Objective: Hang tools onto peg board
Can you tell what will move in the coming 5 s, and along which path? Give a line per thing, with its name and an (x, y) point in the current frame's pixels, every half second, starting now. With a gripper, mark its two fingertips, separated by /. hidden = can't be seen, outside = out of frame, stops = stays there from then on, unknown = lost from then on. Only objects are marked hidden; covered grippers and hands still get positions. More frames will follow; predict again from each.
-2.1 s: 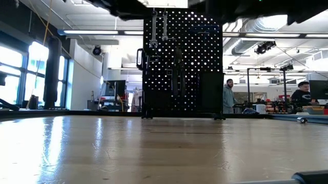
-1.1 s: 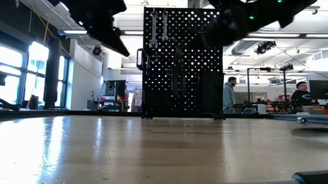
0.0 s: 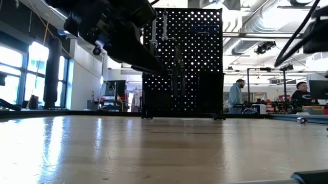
small black screwdriver: (327, 129) (327, 129) (327, 129) (315, 127) (276, 93) (232, 53) (181, 43) (151, 62) (149, 68) (153, 73) (155, 80)
robot's left gripper: (166, 75)/(161, 72) (167, 72)/(160, 68) (167, 72)/(160, 68) (167, 72)/(160, 68) (178, 64)/(174, 61) (167, 66)/(168, 65) (133, 74)/(134, 73) (125, 81)/(126, 81) (125, 77)/(124, 78) (124, 76)/(124, 75) (125, 74)/(124, 73)
robot's right gripper: outside outside outside outside (274, 93)/(274, 93) (218, 46)/(218, 46) (175, 39)/(175, 40) (143, 58)/(144, 59) (144, 70)/(144, 70) (149, 75)/(150, 75) (152, 78)/(153, 77)

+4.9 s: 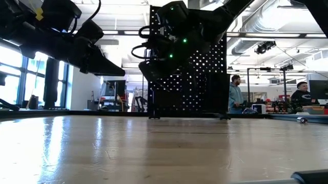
black pegboard: (188, 62) (188, 62) (188, 62) (188, 62) (188, 62) (188, 62) (188, 62) (188, 62) (188, 62) (189, 62) (199, 63)
small black screwdriver: (156, 81) (149, 78) (142, 44) (135, 25) (132, 21) (133, 22) (141, 29) (153, 41) (172, 60) (170, 68) (172, 73)
robot's left gripper: (125, 74)/(124, 73) (128, 65)/(129, 64) (133, 43)/(131, 38) (136, 28)/(134, 21) (137, 23)/(135, 17) (137, 21)/(137, 20) (137, 22)/(137, 22) (152, 39)/(152, 39) (173, 64)/(174, 64) (169, 73)/(169, 73) (175, 80)/(175, 81)
robot's right gripper: (152, 78)/(154, 77) (144, 74)/(145, 73) (140, 33)/(141, 33) (131, 15)/(131, 16) (127, 11)/(128, 11) (128, 13)/(129, 13) (141, 17)/(145, 18) (176, 10)/(180, 10) (214, 22)/(217, 22) (230, 14)/(231, 15) (235, 14)/(236, 15)

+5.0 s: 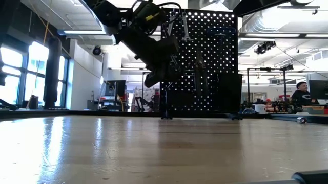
small black screwdriver: (172, 73) (171, 71) (171, 69) (171, 64) (169, 61) (169, 61) hidden hidden hidden hidden hidden
robot's left gripper: (175, 80)/(175, 81) (176, 79)/(175, 82) (175, 75)/(175, 79) (183, 74)/(183, 78) (192, 71)/(191, 76) (188, 78)/(185, 82) (188, 78)/(184, 82) (189, 77)/(185, 80) (186, 80)/(181, 83) (185, 79)/(178, 82) (177, 84)/(168, 88)
robot's right gripper: (235, 14)/(236, 15) (235, 12)/(237, 14) (236, 11)/(238, 13) (268, 34)/(268, 34) (306, 66)/(312, 64) (297, 109)/(305, 103) (286, 97)/(296, 94) (282, 101)/(294, 99) (287, 113)/(302, 113) (287, 112)/(302, 113) (296, 124)/(311, 124)

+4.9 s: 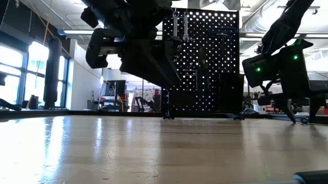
silver socket: (302, 120) (295, 120) (260, 103) (225, 52) hidden hidden hidden hidden hidden hidden hidden
robot's left gripper: (178, 83)/(170, 86) (174, 87)/(165, 90) (178, 90)/(174, 92) (188, 47)/(186, 48) outside outside outside outside outside outside outside
robot's right gripper: (298, 123)/(313, 123) (294, 123)/(298, 123) (255, 113)/(259, 113) (218, 47)/(221, 49) outside outside outside outside outside outside outside

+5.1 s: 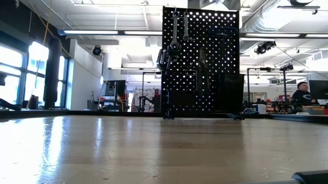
silver socket: hidden (184, 13) (183, 62) (184, 72) (180, 76) (177, 78) hidden hidden hidden hidden hidden
large black-handled screwdriver: (300, 179) (300, 179) (300, 179) (300, 179) (300, 179) (300, 179) (300, 179) (300, 179) (300, 179) (287, 164) (265, 138)
robot's left gripper: outside (186, 13)/(187, 16) (184, 62)/(184, 67) (184, 74)/(184, 79) (179, 77)/(180, 82) (176, 77)/(176, 84) (178, 77)/(178, 85) (168, 71)/(167, 78) (159, 68)/(147, 66) (180, 39)/(157, 26) (205, 68)/(183, 58)

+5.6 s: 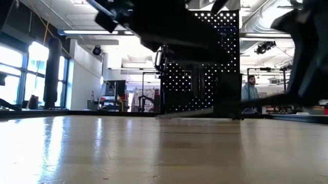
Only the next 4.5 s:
large black-handled screwdriver: (238, 106) (234, 80) (229, 54) (224, 28) (226, 16) (227, 8) (217, 4) (216, 3) (214, 3) (209, 3)
robot's left gripper: (226, 60)/(213, 44) (232, 53)/(224, 37) (226, 51)/(225, 49) (246, 27)/(245, 26) outside outside outside outside outside outside
robot's right gripper: (304, 104)/(300, 102) (257, 33)/(254, 33) (250, 35)/(248, 35) outside outside outside outside outside outside outside

